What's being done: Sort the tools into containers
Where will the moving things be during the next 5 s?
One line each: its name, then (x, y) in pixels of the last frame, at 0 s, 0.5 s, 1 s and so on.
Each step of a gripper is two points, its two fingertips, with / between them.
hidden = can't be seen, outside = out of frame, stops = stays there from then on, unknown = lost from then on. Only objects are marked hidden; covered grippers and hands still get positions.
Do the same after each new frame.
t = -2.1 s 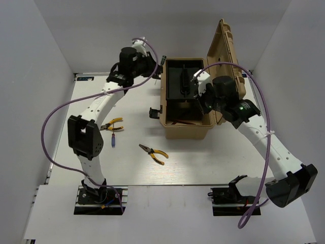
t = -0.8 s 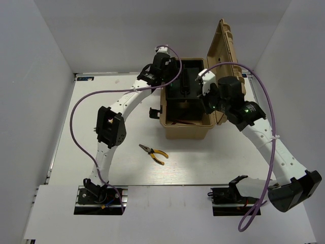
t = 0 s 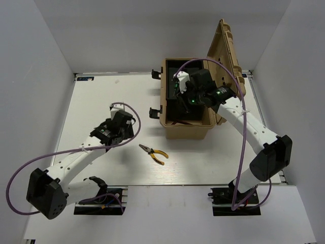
blue-handled screwdriver: hidden hidden (114, 136) (121, 134) (133, 110) (148, 87) (170, 75) (177, 76) (175, 82) stops
robot's left gripper: (118, 133)/(129, 131) (111, 143)/(121, 139) (111, 138)/(115, 136) (120, 137)/(122, 136) (132, 124)/(134, 124) (152, 85)/(153, 85) (174, 76)/(176, 75) (175, 78)/(180, 77) (169, 74)/(169, 74) (105, 116)/(120, 112) (92, 131)/(108, 126)
robot's right gripper: (178, 109)/(180, 107) (179, 112)/(181, 110) (180, 113)/(182, 111) (181, 112)/(183, 110) (181, 112)/(184, 109) (186, 108)/(186, 108) (188, 107)/(188, 107) (189, 106)/(189, 106) (182, 115)/(184, 112) (161, 150)/(160, 145) (158, 150)/(157, 142)

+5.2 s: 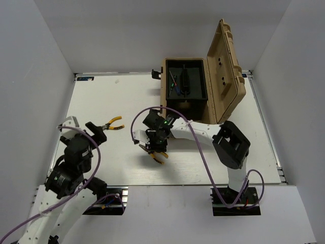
yellow-handled pliers: (154, 154) (154, 154) (155, 155) (150, 159) (140, 136) hidden (182, 62) (190, 62) (194, 70) (195, 78) (196, 84)
robot's left gripper: (84, 134)/(100, 126) (81, 135)/(96, 127) (81, 135)/(96, 127) (79, 136)/(94, 127) (73, 140)/(87, 129) (78, 137)/(93, 128) (80, 136)/(96, 127) (81, 135)/(96, 127) (81, 135)/(96, 127) (83, 134)/(98, 126) (106, 130)/(106, 130)
robot's right gripper: (158, 152)/(158, 144) (159, 153)/(158, 145) (157, 153)/(157, 149) (152, 158)/(151, 157) (141, 137)/(141, 135) (172, 77)/(173, 75) (190, 65)/(191, 64) (201, 64)/(201, 63) (201, 73)/(201, 71) (198, 81)/(203, 71) (193, 75)/(193, 75)

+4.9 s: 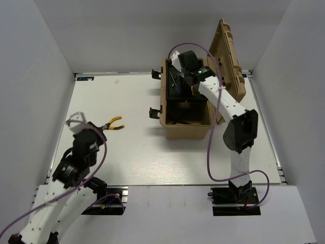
yellow-handled pliers: (110, 126) hidden (110, 126) (110, 126) (110, 126) (108, 126) (109, 126) (111, 121) (114, 120) (115, 124) (115, 123)
robot's left gripper: (97, 130)/(101, 128) (117, 132)/(125, 127) (114, 120)/(117, 113) (116, 123)/(118, 115) (114, 120)/(115, 114) (113, 123)/(114, 121) (113, 129)/(114, 128) (119, 120)/(120, 119) (122, 126)/(123, 125) (122, 126)/(123, 125) (118, 125)/(124, 121)
robot's right gripper: (197, 75)/(197, 75) (169, 104)/(171, 101) (175, 119)/(175, 117) (176, 123)/(176, 121) (177, 124)/(177, 121) stops

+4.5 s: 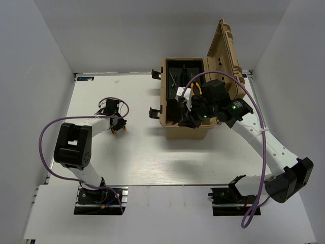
yellow-handled pliers: (115, 124) (115, 123) (115, 122) (114, 121) (126, 89) (157, 74) (192, 70) (197, 73) (196, 75) (197, 82) (198, 81)
robot's left gripper: (122, 126)/(124, 125) (119, 125)/(124, 121) (118, 124)/(119, 123) (118, 125)/(119, 124) (123, 92)/(125, 91) (167, 71)/(168, 71) (194, 74)/(194, 74) (199, 74)/(200, 74) (197, 77)/(198, 76) (195, 80)/(199, 76) (193, 78)/(193, 78)
robot's right gripper: (178, 124)/(179, 122) (179, 125)/(179, 122) (180, 125)/(181, 123) (179, 129)/(182, 119) (182, 124)/(182, 123) (197, 105)/(197, 105) (213, 91)/(213, 91) (215, 94)/(215, 94) (215, 95)/(215, 95) (215, 96)/(215, 96) (201, 102)/(201, 102)

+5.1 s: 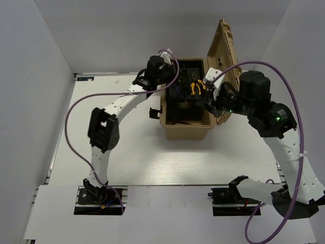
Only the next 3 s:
tan toolbox lid: (226, 72) (226, 72) (226, 72) (225, 72) (213, 73) (199, 81) (187, 90)
robot's left gripper: (189, 80)/(189, 80) (139, 87)/(151, 88) (121, 106)/(137, 107) (114, 106)/(131, 107) (114, 107)/(131, 107) (114, 107)/(131, 107) (116, 108)/(134, 109)
robot's right gripper: (197, 102)/(197, 102) (220, 55)/(220, 55) (269, 44)/(269, 44) (245, 60)/(245, 60) (221, 69)/(221, 69) (207, 75)/(207, 75) (216, 105)/(231, 102)

